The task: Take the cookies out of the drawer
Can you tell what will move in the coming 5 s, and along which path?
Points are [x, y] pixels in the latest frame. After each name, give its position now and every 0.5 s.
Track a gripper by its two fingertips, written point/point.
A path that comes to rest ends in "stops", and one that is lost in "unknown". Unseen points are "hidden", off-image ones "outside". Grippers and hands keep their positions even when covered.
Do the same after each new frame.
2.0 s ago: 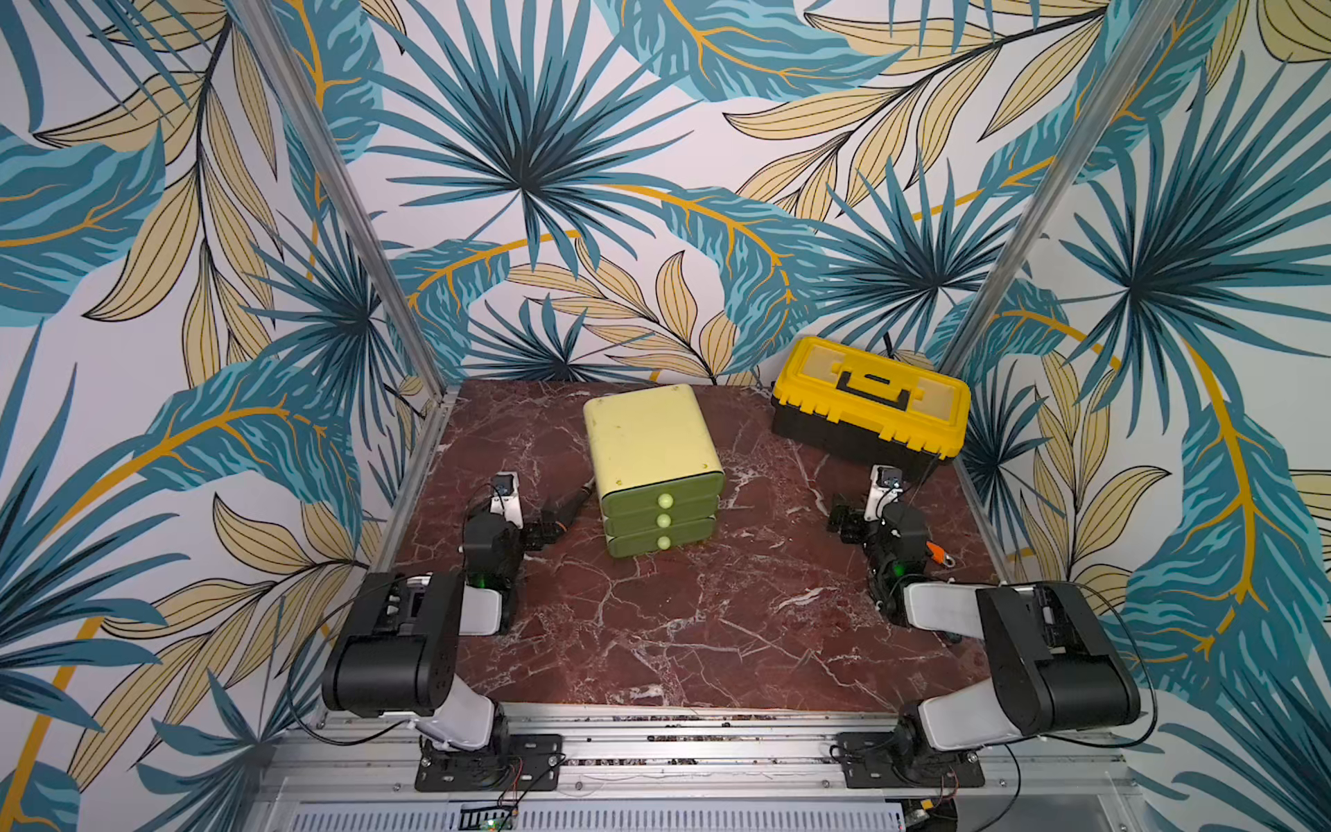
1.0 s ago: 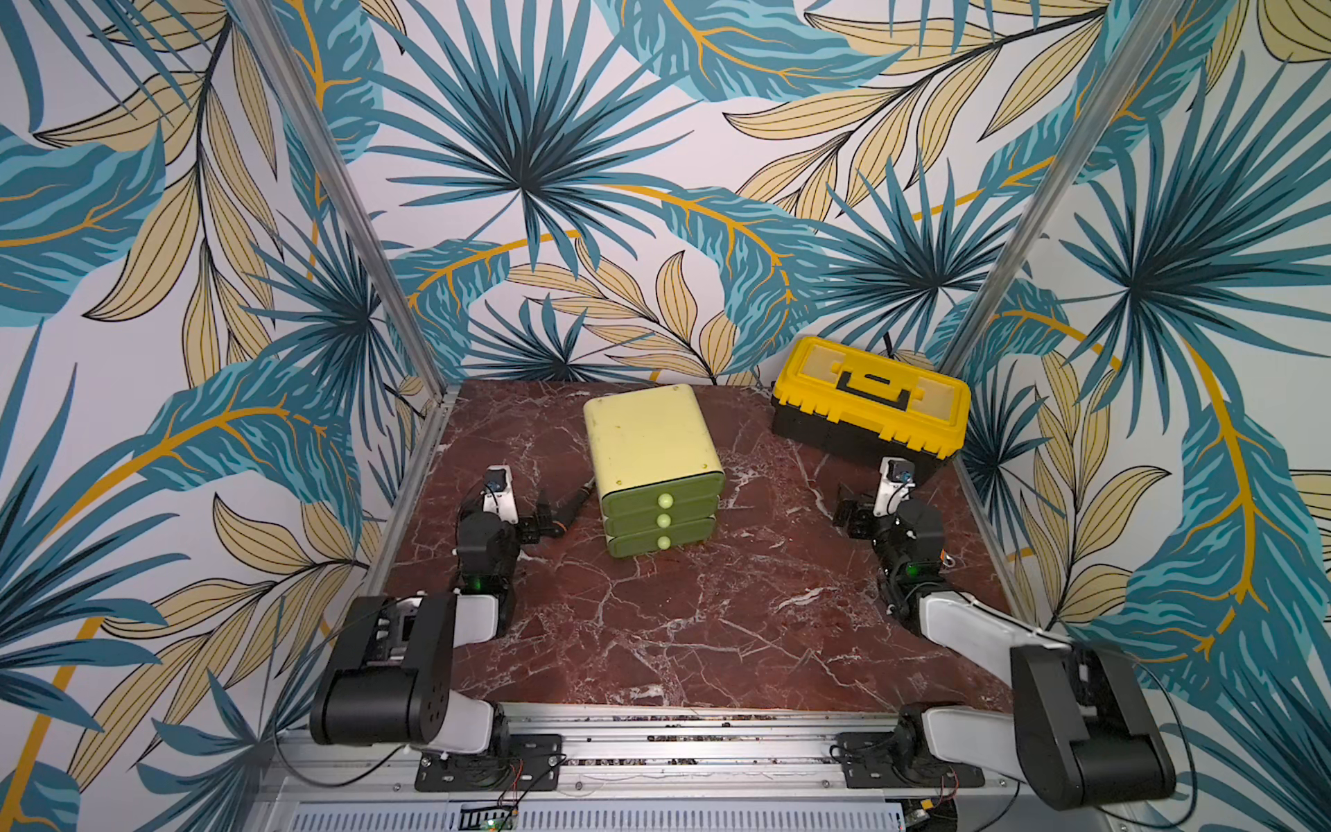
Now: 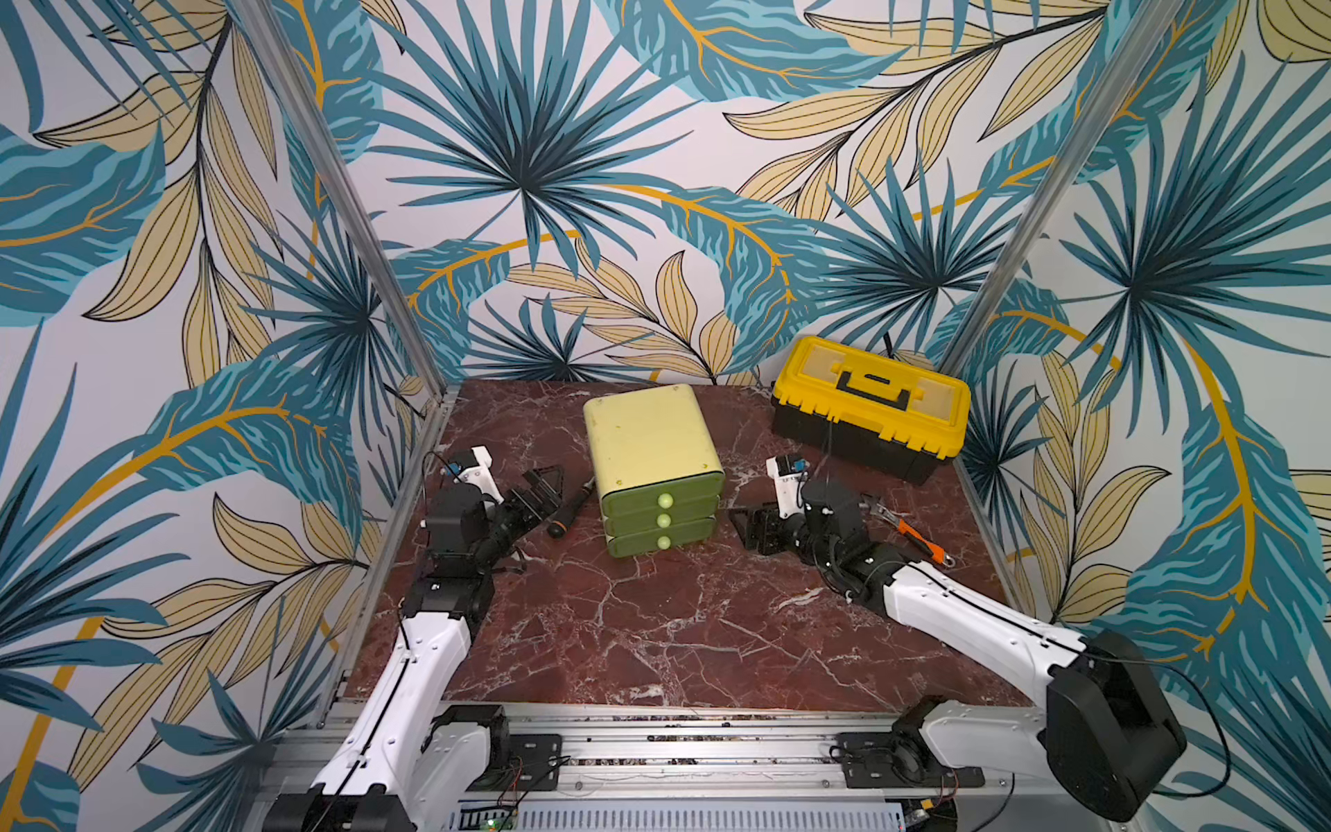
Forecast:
left gripper: [564, 497]/[555, 466] [582, 503]/[570, 476] [601, 505]/[603, 478] [606, 495]/[612, 468] stops
right gripper: [738, 537]/[732, 510] [720, 514]/[713, 487] [711, 491]/[705, 464] [716, 529]/[707, 502] [680, 528]/[671, 499] [676, 519]/[663, 487] [676, 514]/[663, 483] [676, 512]/[663, 480] [674, 497]/[665, 478] [680, 508]/[672, 491] [697, 523]/[689, 510]

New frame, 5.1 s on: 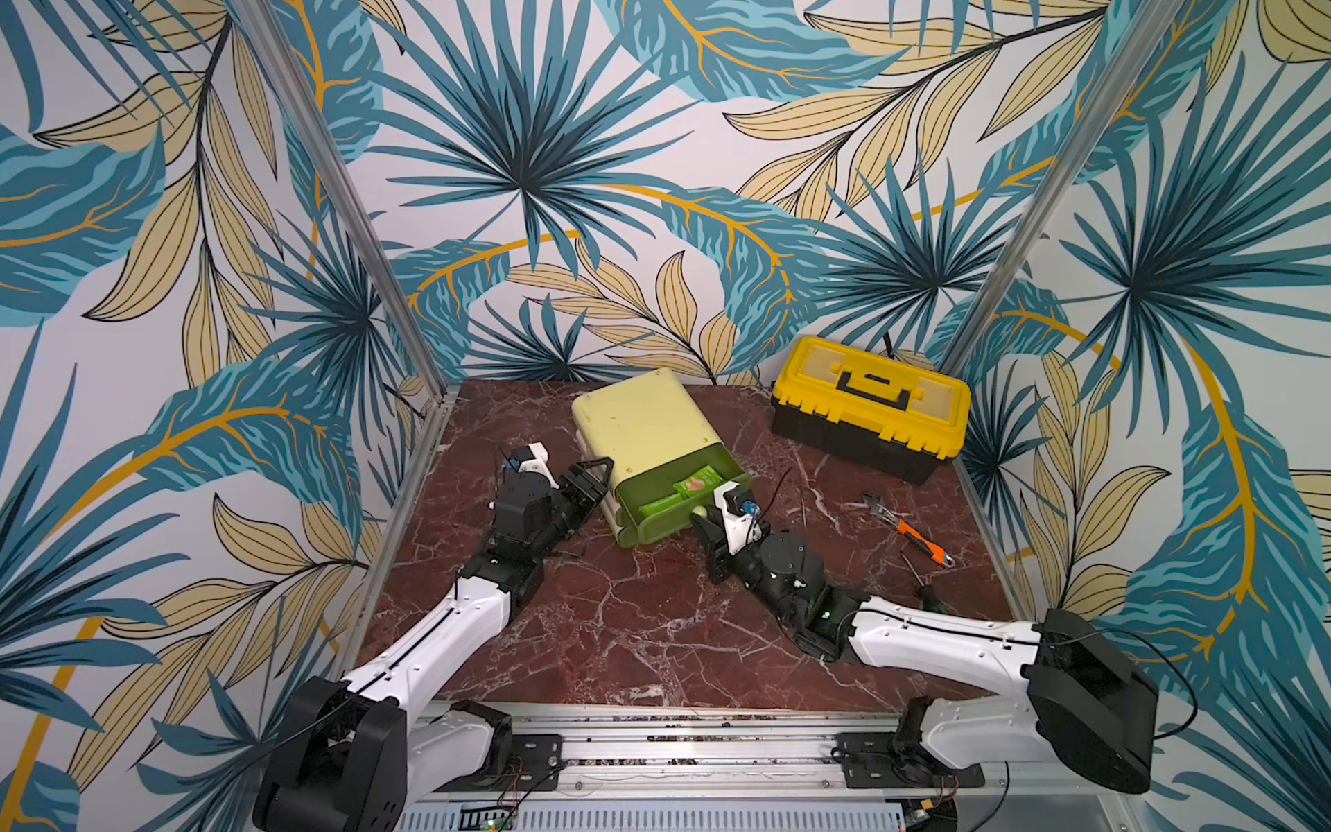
green drawer with round knob: [670, 476] [680, 493] [686, 503] stops
green cookie packet: [661, 508] [674, 528] [682, 541] stops
green and orange cookie packet: [697, 485] [709, 501] [713, 510] [715, 518] stops
left gripper: [607, 485]/[611, 460] [609, 483]/[613, 458] [609, 483]/[613, 458] [609, 483]/[613, 458] [620, 483]/[625, 452] [659, 488]/[665, 446] [634, 514]/[633, 475] [632, 539]/[628, 508] stops
right gripper: [701, 526]/[693, 514] [713, 545]/[705, 532] [722, 557]/[711, 547] [730, 589]/[715, 564] [771, 603]/[753, 564] [762, 593]/[747, 560] [732, 538]/[716, 512] [703, 531]/[688, 508] [699, 535]/[684, 514] [695, 537]/[683, 521] [693, 536]/[685, 526]

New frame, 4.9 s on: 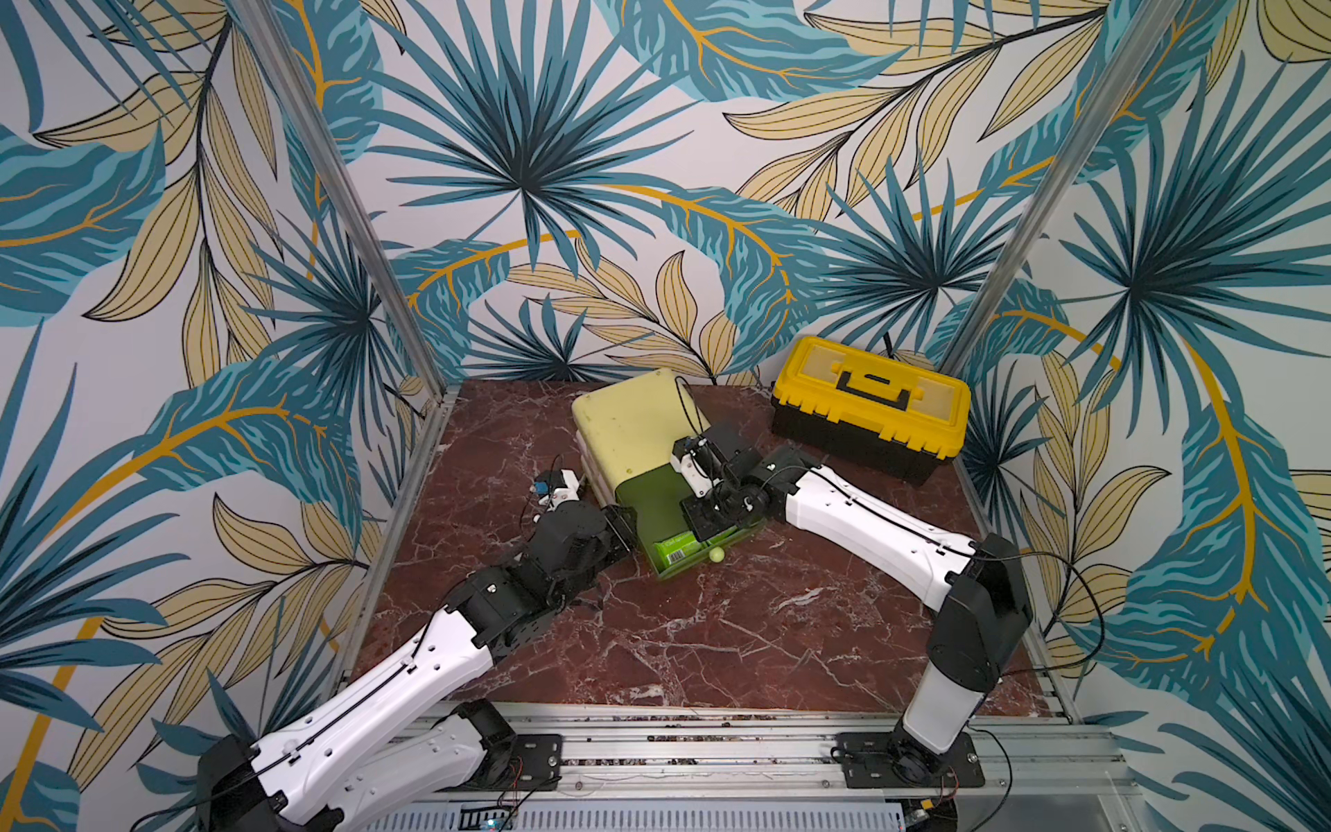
green cookie packet: [678, 547] [680, 543] [693, 512] [762, 540] [796, 564] [789, 544] [791, 556] [794, 570] [798, 584] stops
left gripper: [634, 541]/[632, 510] [634, 539]/[630, 508] [628, 537]/[624, 503] [637, 531]/[637, 493] [644, 524]/[648, 484] [647, 518]/[652, 479] [654, 515]/[656, 478] [678, 513]/[670, 487] [702, 510]/[683, 495] [717, 516]/[695, 508] [728, 522]/[703, 519]
right gripper: [693, 537]/[684, 526] [697, 535]/[688, 524] [705, 514]/[697, 499] [776, 545]/[769, 529] [809, 567]/[803, 551] [799, 544]/[794, 530] [802, 550]/[794, 539] [806, 556]/[794, 538] [810, 562]/[794, 537] [805, 564]/[787, 537] [799, 564]/[780, 537]

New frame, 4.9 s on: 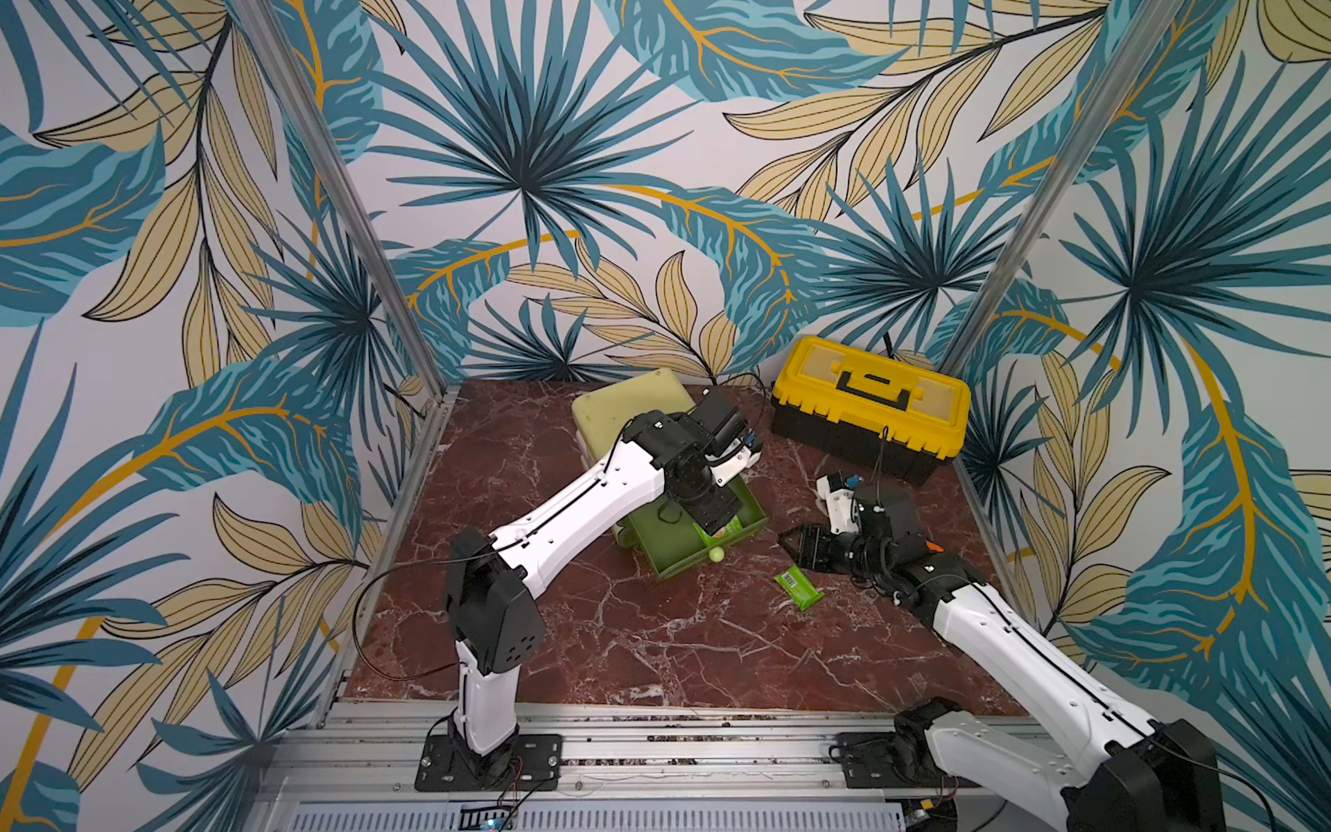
right gripper: [799, 564]/[780, 537] [799, 565]/[780, 538] [799, 566]/[780, 539] [789, 572]/[767, 546] [780, 578]/[755, 553] [767, 566]/[742, 541] stops

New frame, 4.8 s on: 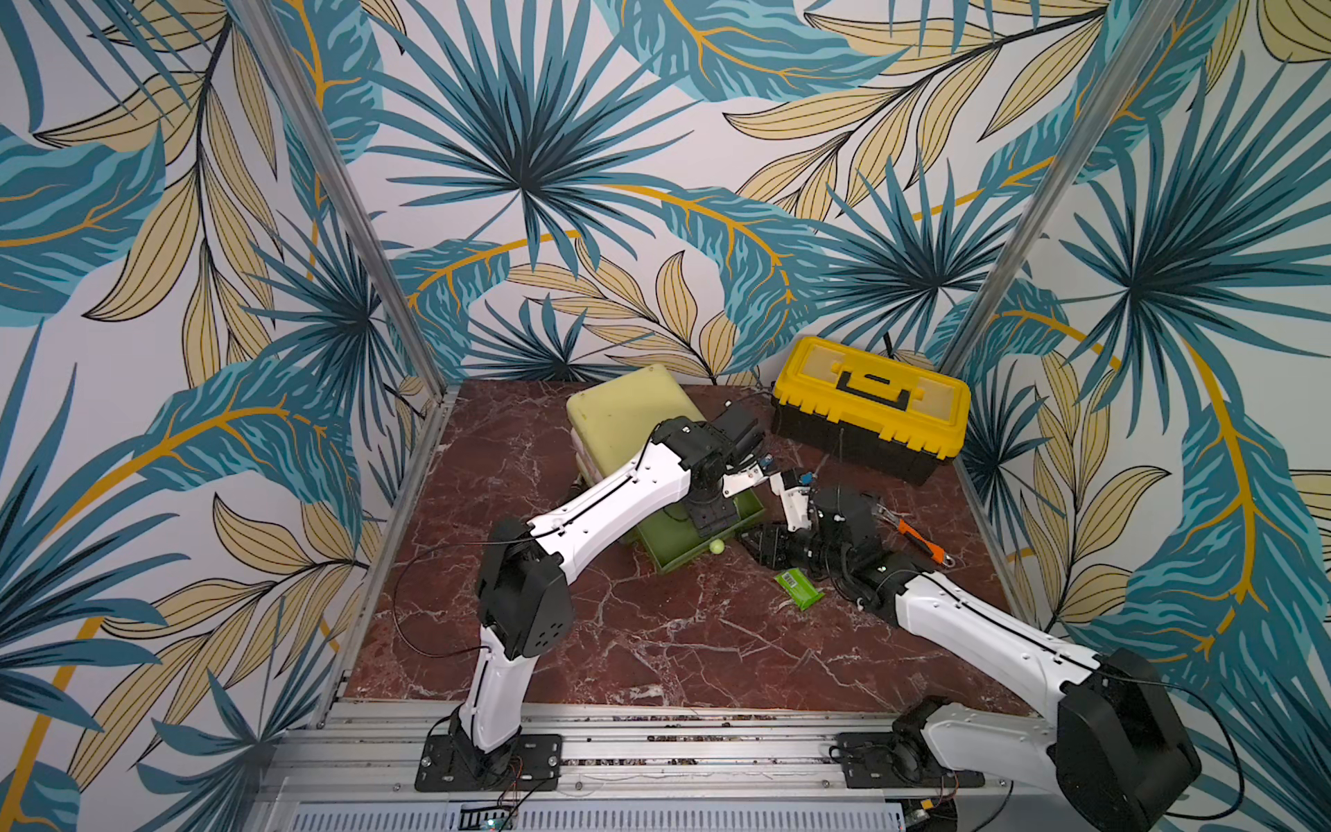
green and orange cookie packet: hidden hidden hidden hidden [778, 514] hidden hidden hidden [774, 609] [774, 609] hidden
left gripper: [724, 518]/[707, 524] [721, 523]/[708, 528] [719, 525]/[709, 529] [716, 516]/[708, 520] [757, 515]/[748, 520] [783, 563]/[775, 570] [783, 602]/[774, 607] [785, 603]/[766, 609] [788, 571]/[760, 578] [672, 491]/[654, 454] [622, 472]/[607, 420]
right gripper: [763, 562]/[738, 537] [763, 562]/[738, 537] [765, 562]/[741, 534] [776, 560]/[751, 527] [824, 577]/[809, 533] [881, 592]/[879, 543] [906, 601]/[910, 551] [909, 604]/[914, 555] [903, 605]/[903, 556] [823, 601]/[812, 570] [779, 612]/[765, 591]

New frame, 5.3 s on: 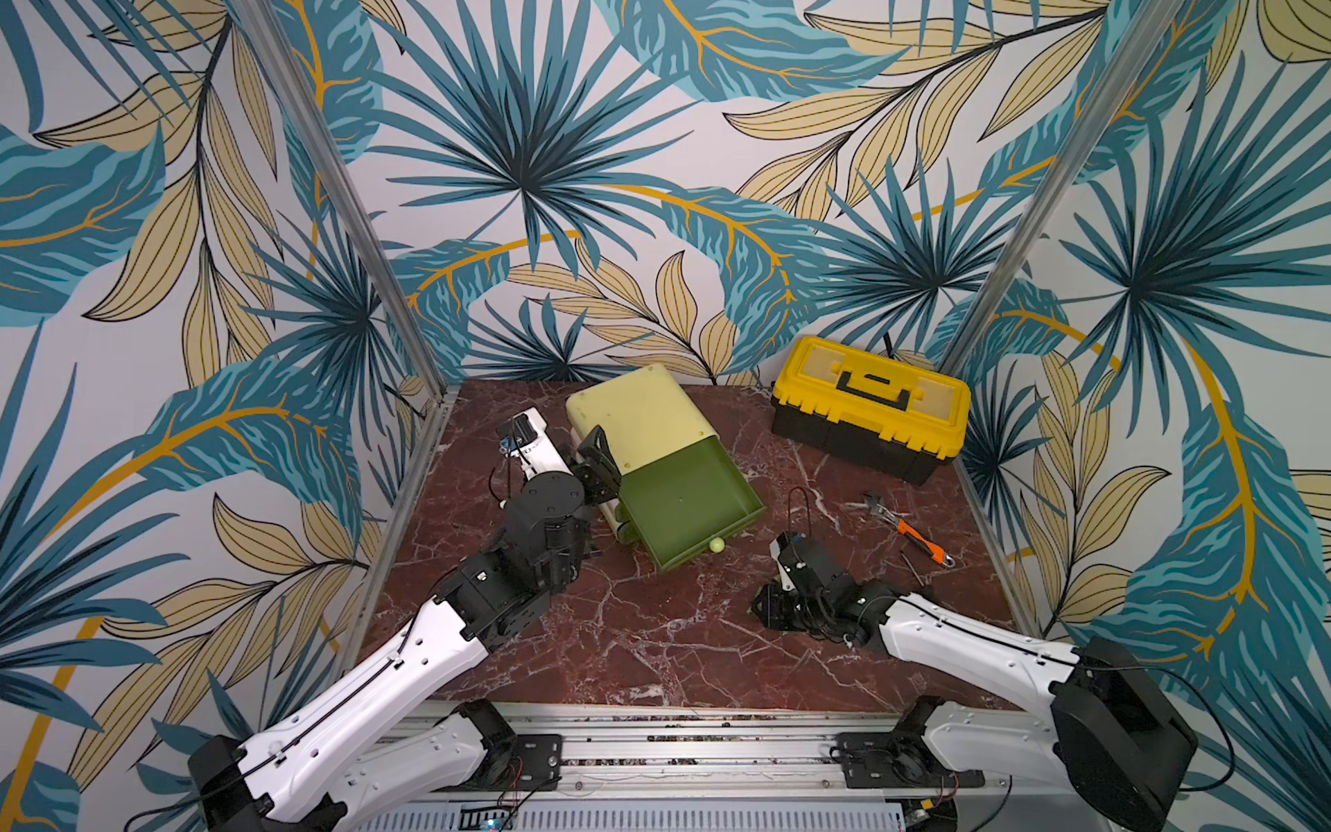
green drawer with round knob: [686, 499] [686, 499] [686, 499] [686, 499] [686, 499] [686, 499] [686, 499] [686, 497] [681, 488] [671, 474] [658, 458]
left gripper: [618, 476]/[601, 426] [618, 478]/[603, 428] [618, 478]/[603, 428] [617, 479]/[602, 429] [613, 480]/[599, 431] [609, 449]/[594, 410] [605, 447]/[589, 412] [609, 451]/[590, 416] stops
right gripper: [767, 622]/[753, 603] [764, 621]/[751, 604] [767, 626]/[755, 605] [772, 631]/[762, 605] [771, 625]/[758, 599] [757, 612]/[735, 575] [734, 592]/[713, 559] [729, 578]/[708, 545] [724, 564]/[705, 532] [713, 549]/[694, 518] [695, 533]/[678, 502]

